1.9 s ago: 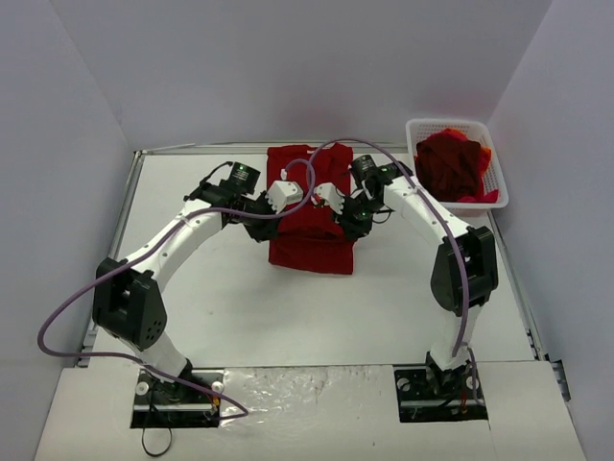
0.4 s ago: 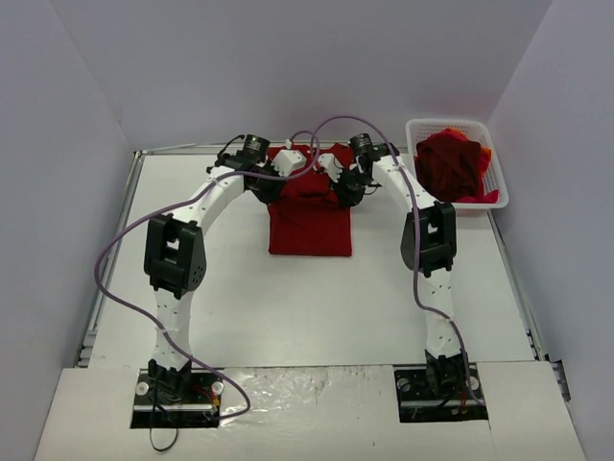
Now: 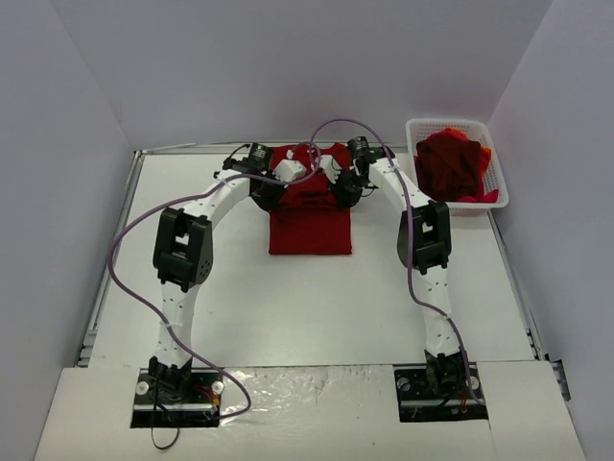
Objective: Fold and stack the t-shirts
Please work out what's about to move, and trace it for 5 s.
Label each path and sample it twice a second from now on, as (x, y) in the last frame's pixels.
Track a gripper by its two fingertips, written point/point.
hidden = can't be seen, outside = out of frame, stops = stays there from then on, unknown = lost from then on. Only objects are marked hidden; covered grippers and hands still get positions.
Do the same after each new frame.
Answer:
left gripper: (272, 208)/(273, 206) (271, 210)/(275, 206) (267, 207)/(283, 195) (267, 184)/(282, 173) (266, 191)/(281, 180) (257, 236)/(272, 224) (269, 253)/(282, 242) (269, 257)/(280, 246) (271, 259)/(282, 247) (268, 265)/(279, 250) (271, 260)/(279, 249)
right gripper: (341, 206)/(343, 207) (337, 202)/(343, 206) (328, 193)/(343, 207) (325, 177)/(344, 197) (330, 167)/(350, 188) (348, 197)/(367, 214) (344, 210)/(366, 230) stops

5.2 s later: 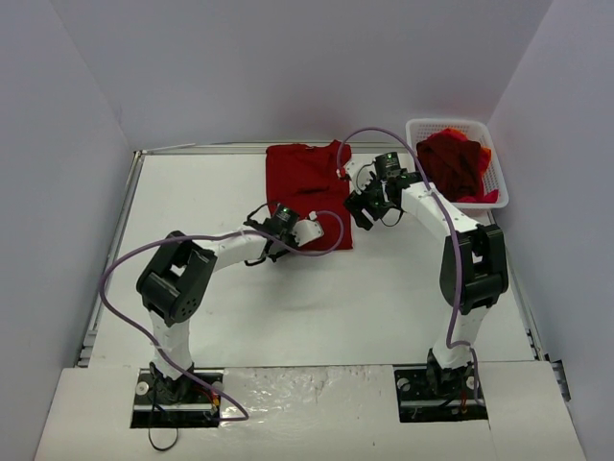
red t-shirt: (310, 198) (306, 195) (305, 196) (305, 197) (305, 197) (306, 199) (308, 207) (303, 225) (300, 236) (300, 230) (299, 227)
left gripper: (272, 256)/(278, 249) (263, 246)/(267, 243) (264, 246)/(267, 245) (266, 249)/(269, 247) (266, 249)/(269, 247) (266, 251)/(269, 249) (266, 259)/(269, 257) (261, 276)/(264, 274) (258, 280)/(260, 278) (253, 259)/(256, 257) (250, 232)/(253, 230)
right gripper: (345, 209)/(367, 230) (348, 221)/(369, 239) (335, 235)/(356, 250) (323, 247)/(343, 260) (329, 249)/(342, 258) (341, 249)/(344, 252) (344, 258)/(347, 260) (347, 270)/(350, 272) (348, 271)/(351, 273) (345, 250)/(348, 252) (340, 218)/(343, 219)

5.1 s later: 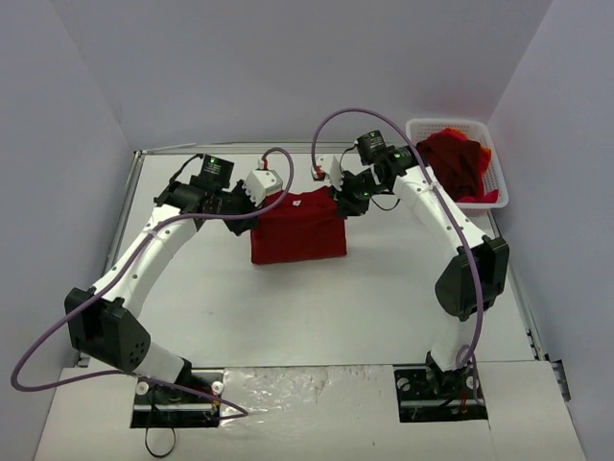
left gripper: (249, 229)/(252, 227) (250, 211)/(253, 210) (254, 203)/(257, 201) (255, 199)/(258, 197) (252, 198)/(255, 196) (251, 216)/(254, 215) (252, 233)/(255, 231) (253, 232)/(256, 230) (252, 225)/(255, 223) (254, 226)/(257, 224) (256, 233)/(259, 231)
right gripper: (340, 213)/(342, 215) (335, 196)/(338, 198) (333, 188)/(336, 190) (329, 188)/(332, 190) (330, 190)/(333, 192) (338, 201)/(341, 203) (350, 217)/(353, 219) (351, 217)/(354, 219) (345, 207)/(348, 209) stops

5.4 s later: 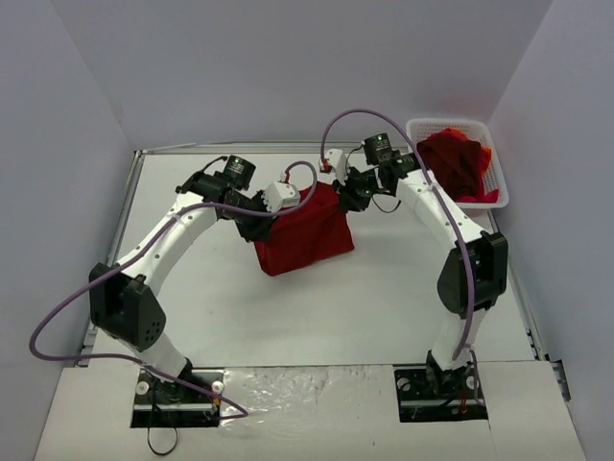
red t-shirt: (303, 230) (299, 220) (298, 219) (297, 219) (297, 219) (297, 219) (297, 219) (297, 219) (297, 219) (298, 217) (298, 211)
left gripper: (258, 239)/(261, 237) (254, 205)/(257, 203) (251, 210)/(259, 203) (246, 211)/(260, 198) (224, 199)/(243, 190) (199, 203)/(199, 184) (196, 215)/(180, 178) (200, 216)/(182, 178) (200, 216)/(182, 178) (200, 217)/(189, 185) (201, 224)/(214, 210)
right gripper: (342, 208)/(344, 210) (330, 185)/(333, 187) (320, 177)/(331, 188) (311, 169)/(328, 187) (304, 157)/(324, 179) (292, 199)/(311, 214) (279, 255)/(287, 267) (266, 271)/(267, 288) (259, 272)/(259, 285) (261, 257)/(262, 265) (259, 236)/(261, 240)

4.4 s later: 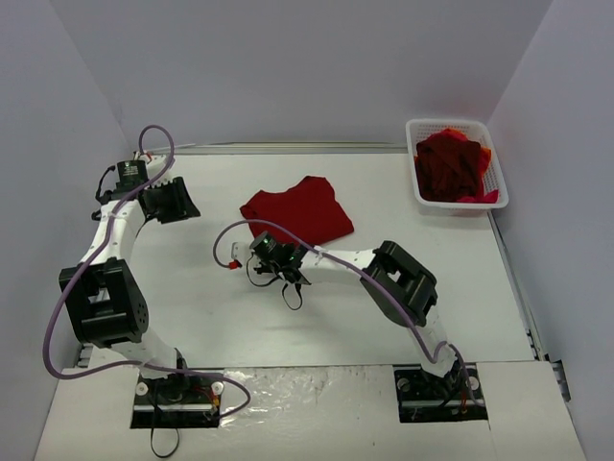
red t-shirt: (297, 219) (298, 213) (297, 211) (294, 212) (292, 213) (291, 214) (289, 216) (288, 218) (266, 214) (238, 209) (209, 215)
left gripper: (200, 215)/(182, 178) (201, 222)/(207, 203) (213, 233)/(223, 211) (229, 241)/(235, 205) (243, 233)/(254, 202) (253, 226)/(264, 204) (252, 224)/(260, 209) (249, 221)/(253, 214) (232, 216)/(235, 213) (211, 211)/(213, 208) (181, 219)/(184, 216)
right gripper: (261, 263)/(263, 272) (260, 242)/(262, 247) (253, 236)/(255, 239) (245, 240)/(247, 243) (241, 241)/(243, 244) (239, 241)/(241, 244) (235, 240)/(248, 248) (229, 238)/(259, 252) (273, 206)/(303, 227) (336, 180)/(359, 209) (349, 182)/(370, 212)

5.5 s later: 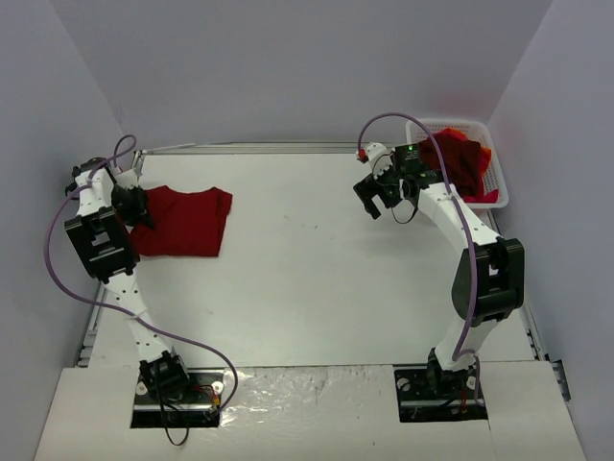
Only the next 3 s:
red t-shirt: (180, 222) (179, 219) (174, 219) (168, 219) stops
left gripper: (153, 228)/(155, 225) (152, 226)/(155, 223) (148, 229)/(151, 226) (142, 229)/(145, 225) (132, 224)/(142, 220) (117, 204)/(136, 202) (108, 181)/(126, 181)

